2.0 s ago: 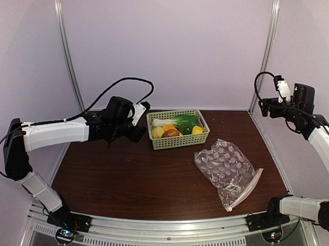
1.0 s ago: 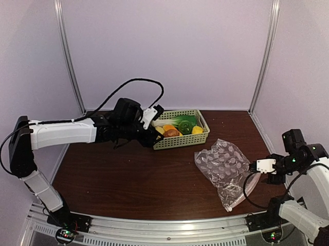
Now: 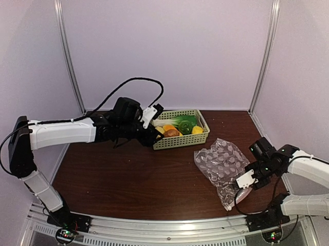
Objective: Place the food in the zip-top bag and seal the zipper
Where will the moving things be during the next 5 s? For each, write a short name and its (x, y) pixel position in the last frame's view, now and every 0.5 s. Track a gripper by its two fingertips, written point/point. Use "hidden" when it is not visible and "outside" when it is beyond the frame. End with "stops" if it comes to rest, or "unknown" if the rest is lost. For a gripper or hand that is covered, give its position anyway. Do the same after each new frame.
clear dotted zip-top bag: (227, 171) (231, 161) (246, 139) (239, 129) (231, 119) (226, 119) (227, 116) (225, 112) (200, 86) (144, 90) (126, 109)
robot's left gripper: (155, 129)/(163, 137) (155, 129)/(163, 137) (158, 130)/(165, 138) (195, 124)/(208, 129) (219, 126)/(233, 129) (220, 113)/(231, 113) (218, 118)/(219, 118) (214, 121)/(214, 121) (191, 77)/(191, 77) (121, 90)/(121, 90) (111, 107)/(111, 107)
robot's right gripper: (252, 186)/(246, 174) (249, 171)/(249, 171) (260, 133)/(260, 133) (253, 123)/(253, 122) (244, 122)/(244, 122) (232, 127)/(232, 127) (236, 118)/(237, 118) (246, 113)/(249, 112) (234, 100)/(246, 92) (207, 131)/(212, 121) (196, 137)/(199, 127)

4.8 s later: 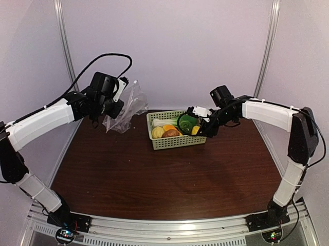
clear dotted zip-top bag: (126, 108) (126, 111) (123, 107) (131, 111) (143, 118) (151, 118) (151, 116) (147, 118) (148, 121) stops
pale green plastic basket: (178, 129) (178, 129) (195, 132) (210, 140) (213, 143) stops
brown potato: (171, 135) (171, 135) (186, 134) (196, 139) stops
green and white bok choy: (176, 122) (176, 122) (198, 126) (217, 135) (221, 138) stops
orange-yellow mango: (172, 131) (172, 131) (192, 133) (205, 139) (207, 142) stops
pale yellow wrinkled round food: (158, 133) (158, 133) (178, 130) (193, 132) (196, 135) stops
dark green round fruit: (186, 128) (186, 128) (203, 134) (216, 144) (218, 149) stops
yellow lemon: (197, 131) (197, 131) hidden (225, 159) stops
robot's left gripper: (115, 102)/(115, 103) (116, 112)/(116, 112) (106, 102)/(106, 102) (115, 108)/(115, 108) (142, 117)/(142, 117) (151, 114)/(151, 114) (139, 111)/(139, 111) (138, 115)/(138, 115) (141, 117)/(141, 117) stops
robot's right gripper: (197, 135)/(201, 125) (193, 140)/(196, 131) (202, 141)/(203, 141) (214, 156)/(216, 153) (190, 123)/(197, 116) (155, 115)/(167, 107) (171, 108)/(182, 105) (173, 118)/(183, 110) (200, 136)/(206, 128) (198, 143)/(204, 135) (196, 143)/(200, 138)

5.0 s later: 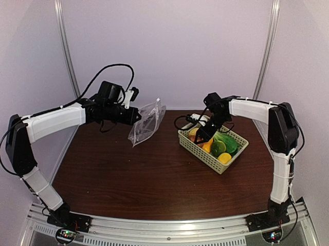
clear dotted zip-top bag: (147, 122) (147, 123) (147, 126) (148, 122) (143, 122) (143, 124) (142, 121) (141, 120) stops
brown potato: (196, 141) (196, 127) (163, 125) (154, 122) (156, 117) (152, 125) (137, 137) (132, 141) stops
robot's left gripper: (140, 118)/(140, 118) (141, 118)/(141, 118) (142, 120)/(142, 120) (141, 117)/(141, 117) (143, 113)/(143, 113) (144, 112)/(144, 112) (141, 111)/(141, 111) stops
robot's right gripper: (196, 143)/(199, 138) (200, 130)/(203, 125) (171, 127)/(173, 121) (158, 123)/(161, 118) (157, 111)/(163, 108) (150, 113)/(158, 109) (155, 112)/(165, 102) (215, 116)/(223, 111) (227, 136)/(235, 130) (226, 148)/(234, 141) (229, 143)/(232, 141)

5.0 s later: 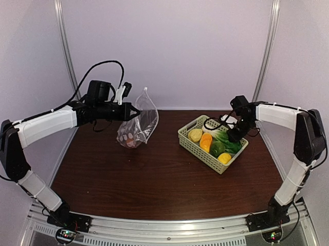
clear dotted zip-top bag: (138, 121) (136, 123) (136, 126) (145, 125) (154, 123) (156, 121) (158, 131) (153, 135) (138, 118) (140, 130) (142, 132)
brown potato: (130, 140) (127, 139) (123, 138) (135, 138) (145, 138) (144, 134) (147, 153) (149, 168) (126, 134) (122, 130) (124, 134)
green and white bok choy: (223, 138) (213, 126) (198, 121) (189, 120) (179, 118) (169, 116) (161, 132) (155, 143) (135, 124) (137, 134) (141, 136)
dark green round fruit: (217, 149) (222, 148) (226, 147) stops
robot's left gripper: (139, 113)/(139, 113) (138, 115)/(138, 115) (144, 119)/(144, 119) (158, 115)/(158, 115) (162, 118)/(162, 118) (169, 116)/(169, 116) (166, 106)/(166, 106) (151, 110)/(151, 110) (134, 97)/(134, 97) (143, 122)/(144, 122) (145, 123)/(145, 123)
robot's right gripper: (231, 141)/(233, 139) (234, 120)/(234, 120) (210, 124)/(211, 124) (199, 129)/(199, 129) (185, 117)/(186, 117) (170, 114)/(170, 114) (159, 118)/(165, 120) (186, 88)/(192, 89) (213, 104)/(220, 103) (217, 128)/(225, 122) (216, 139)/(226, 133)

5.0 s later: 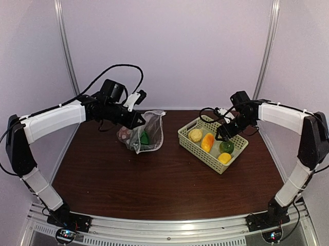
clear dotted zip-top bag: (142, 132) (142, 132) (142, 132) (142, 132) (142, 132) (145, 133) (148, 131) (150, 131) (150, 130) (142, 123) (130, 119)
brown potato: (124, 134) (125, 135) (125, 135) (125, 135) (125, 135) (127, 136) (132, 144) (133, 147) (133, 147) (132, 148) (121, 147)
green and white bok choy: (141, 136) (142, 136) (142, 136) (142, 136) (142, 136) (144, 137) (144, 142) (146, 142) (146, 142) (143, 137) (130, 130)
orange-yellow mango: (207, 142) (207, 142) (205, 140) (207, 132) (211, 113) (166, 124) (159, 126) (159, 118) (155, 128) (145, 125) (129, 119)
robot's left gripper: (145, 123)/(145, 123) (145, 122)/(145, 122) (145, 122)/(145, 122) (145, 122)/(145, 122) (145, 122)/(145, 122) (149, 123)/(149, 123) (146, 114)/(146, 114) (149, 114)/(149, 114) (148, 114)/(149, 114) (134, 106)/(134, 106) (122, 95)/(122, 95)
robot's right gripper: (216, 139)/(226, 133) (206, 142)/(217, 140) (201, 141)/(211, 142) (203, 141)/(210, 142) (209, 119)/(216, 117) (165, 130)/(170, 126) (156, 132)/(161, 129) (153, 121)/(162, 118) (154, 124)/(164, 117) (193, 109)/(202, 103) (211, 112)/(220, 106)

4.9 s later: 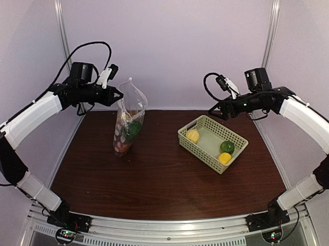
clear dotted zip-top bag: (130, 117) (132, 125) (136, 133) (138, 136) (139, 137) (139, 137) (139, 136) (144, 136) (144, 137) (141, 134) (126, 113)
brown potato: (122, 147) (117, 149) (116, 149) (117, 149) (117, 149) (117, 149) (117, 149) (124, 152) (125, 153) (124, 152) (116, 145)
green and white bok choy: (130, 129) (131, 137) (132, 143) (133, 146) (134, 147) (134, 147) (134, 146) (140, 147) (141, 148) (138, 145) (125, 126)
orange-yellow mango: (129, 117) (129, 124) (134, 130) (137, 132) (137, 133) (137, 133) (137, 132) (141, 133) (142, 134) (138, 131) (112, 114)
pale yellow wrinkled round food: (192, 136) (192, 136) (193, 136) (191, 136) (193, 137) (195, 112) (163, 122) (160, 125) (155, 136) (148, 134) (121, 106)
robot's left gripper: (123, 96)/(123, 96) (128, 105)/(129, 105) (141, 116)/(141, 116) (146, 122)/(146, 122) (146, 123)/(147, 123) (147, 123)/(148, 123) (147, 122)/(147, 122) (150, 119)/(150, 119) (150, 120)/(151, 120) (147, 118)/(147, 118) (130, 91)/(131, 91)
robot's right gripper: (209, 112)/(218, 107) (212, 130)/(221, 123) (197, 134)/(208, 131) (189, 135)/(198, 135) (191, 136)/(198, 136) (196, 111)/(203, 109) (163, 123)/(169, 117) (159, 127)/(166, 121) (154, 128)/(162, 117) (159, 126)/(170, 111) (210, 111)/(222, 103)

